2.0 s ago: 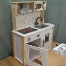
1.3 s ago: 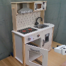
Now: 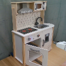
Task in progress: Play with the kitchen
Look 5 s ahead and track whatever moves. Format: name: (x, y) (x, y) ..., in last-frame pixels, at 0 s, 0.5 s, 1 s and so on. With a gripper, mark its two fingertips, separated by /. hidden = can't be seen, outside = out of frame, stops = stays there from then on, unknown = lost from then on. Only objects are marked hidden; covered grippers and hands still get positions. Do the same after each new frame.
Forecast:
gripper: (54, 42)/(57, 42) (51, 43)/(54, 42) (49, 44)/(52, 44) (48, 45)/(50, 45) (47, 46)/(49, 47) (45, 48)/(47, 49) (44, 49)/(46, 51) (43, 51)/(44, 54) (42, 53)/(43, 57) (41, 54)/(42, 58) (40, 54)/(41, 59)

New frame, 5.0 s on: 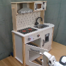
white toy oven door with window: (37, 57) (37, 57) (37, 57) (37, 57) (37, 56) (37, 55) (37, 54) (36, 53) (36, 53) (35, 52) (34, 51)
gripper: (40, 54)/(41, 59) (40, 54)/(40, 60) (40, 55)/(40, 61) (42, 55)/(42, 58) (43, 55)/(43, 55) (44, 52)/(44, 52) (45, 49)/(45, 49) (43, 47)/(43, 47) (41, 46)/(41, 46) (40, 45)/(40, 45) (39, 44)/(39, 44)

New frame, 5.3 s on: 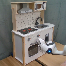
gripper: (38, 43)/(38, 43) (39, 42)/(39, 46) (41, 43)/(42, 48) (42, 42)/(43, 47) (43, 41)/(44, 46) (43, 41)/(44, 45) (43, 41)/(45, 45) (43, 41)/(45, 45) (41, 40)/(44, 43) (38, 39)/(42, 42) (36, 39)/(39, 41)

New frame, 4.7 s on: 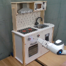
gripper: (38, 39)/(41, 41) (36, 39)/(39, 41) (34, 38)/(37, 41) (33, 37)/(35, 40) (32, 37)/(34, 40) (30, 38)/(32, 41) (28, 37)/(30, 41) (29, 39)/(29, 39) stops

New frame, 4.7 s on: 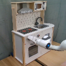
gripper: (29, 39)/(29, 39) (29, 39)/(29, 39) (29, 39)/(29, 39) (29, 39)/(29, 39) (29, 39)/(29, 39) (29, 39)/(29, 39) (29, 39)/(29, 39) (28, 40)/(30, 38) (27, 40)/(31, 37) (27, 40)/(32, 38) (27, 40)/(32, 39)

